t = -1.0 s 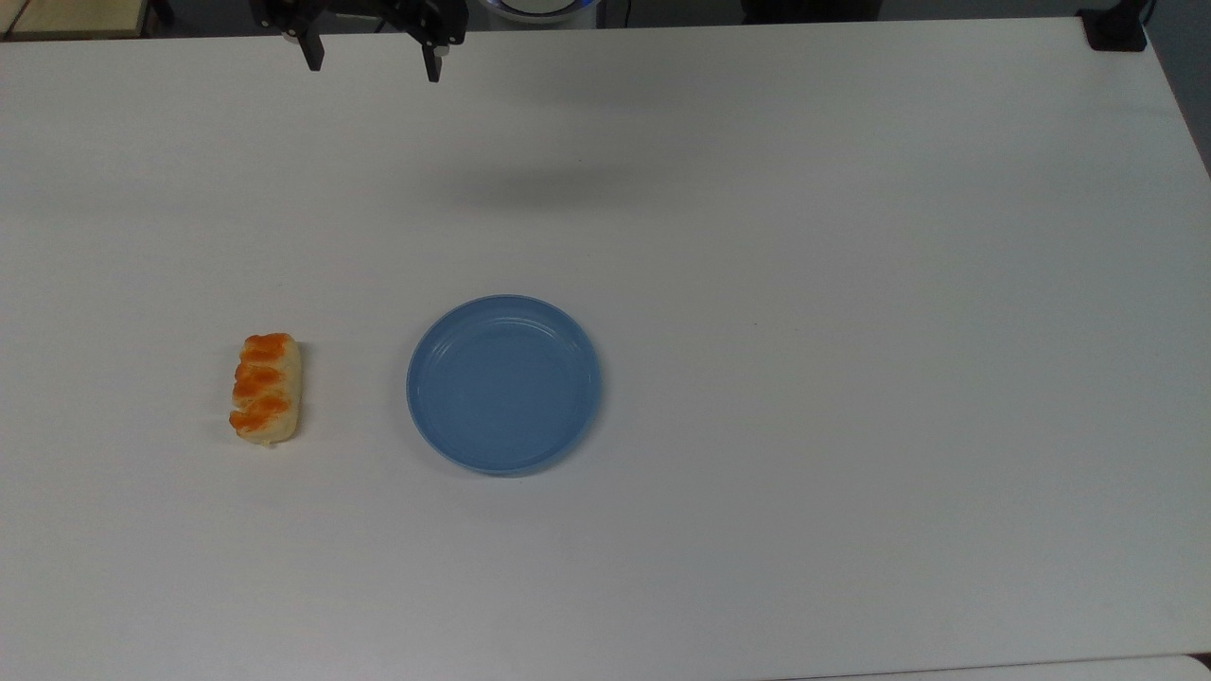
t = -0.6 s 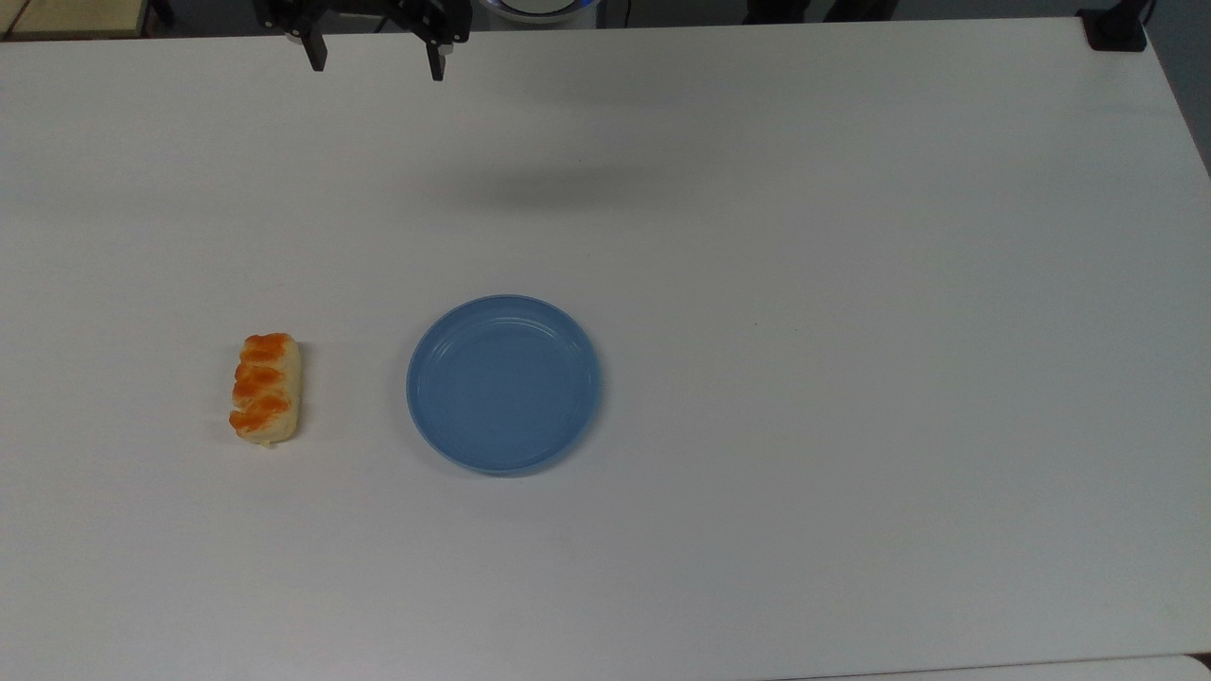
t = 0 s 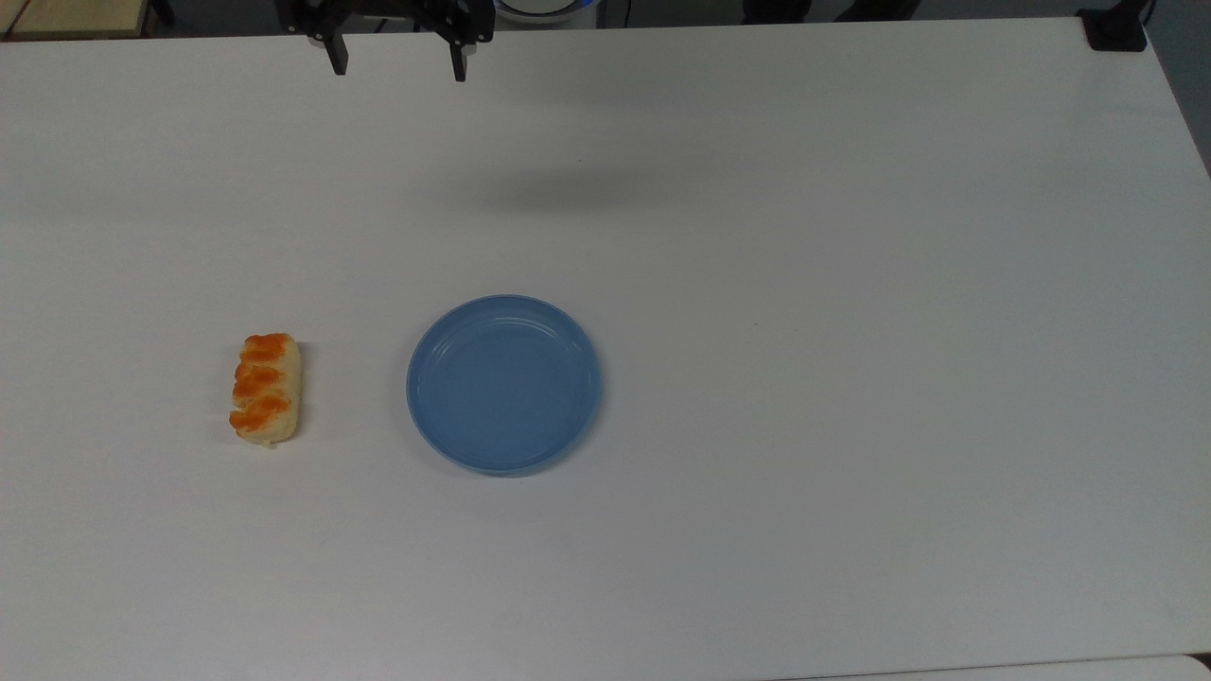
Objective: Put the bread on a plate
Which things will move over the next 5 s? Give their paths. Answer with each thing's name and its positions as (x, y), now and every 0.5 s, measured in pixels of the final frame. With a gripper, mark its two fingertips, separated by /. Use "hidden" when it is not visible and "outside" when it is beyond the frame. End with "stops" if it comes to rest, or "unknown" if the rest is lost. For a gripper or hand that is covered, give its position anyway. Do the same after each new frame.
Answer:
toasted bread roll: (267, 390) (267, 390) (267, 390) (267, 390) (267, 390) (267, 390) (267, 390) (267, 390) (259, 392) (281, 384) (441, 391)
gripper: (347, 68)/(454, 74) (353, 72)/(460, 75) (290, 141)/(398, 146) (244, 253)/(344, 266) (218, 339)/(313, 355) (214, 366)/(301, 384) (231, 375)/(314, 392) (241, 382)/(316, 396) (257, 391)/(288, 396) (271, 382)/(307, 387) (417, 381)/(459, 384)

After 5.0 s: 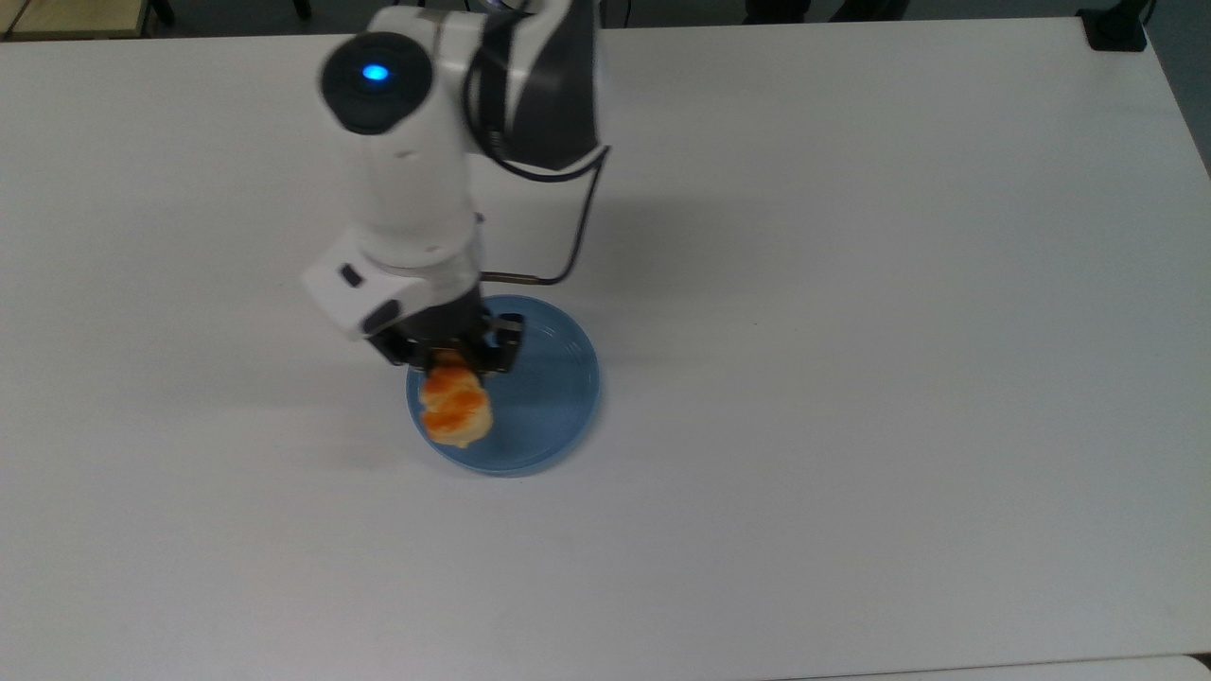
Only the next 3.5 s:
toasted bread roll: (452, 392) (542, 393) (528, 385) (507, 380) stops
gripper: (428, 382)/(470, 385) (527, 386)/(567, 387) (504, 381)/(550, 383) (463, 373)/(547, 377) (461, 357)/(549, 362) (449, 224)/(550, 228) (445, 78)/(550, 79) (452, 71)/(555, 71)

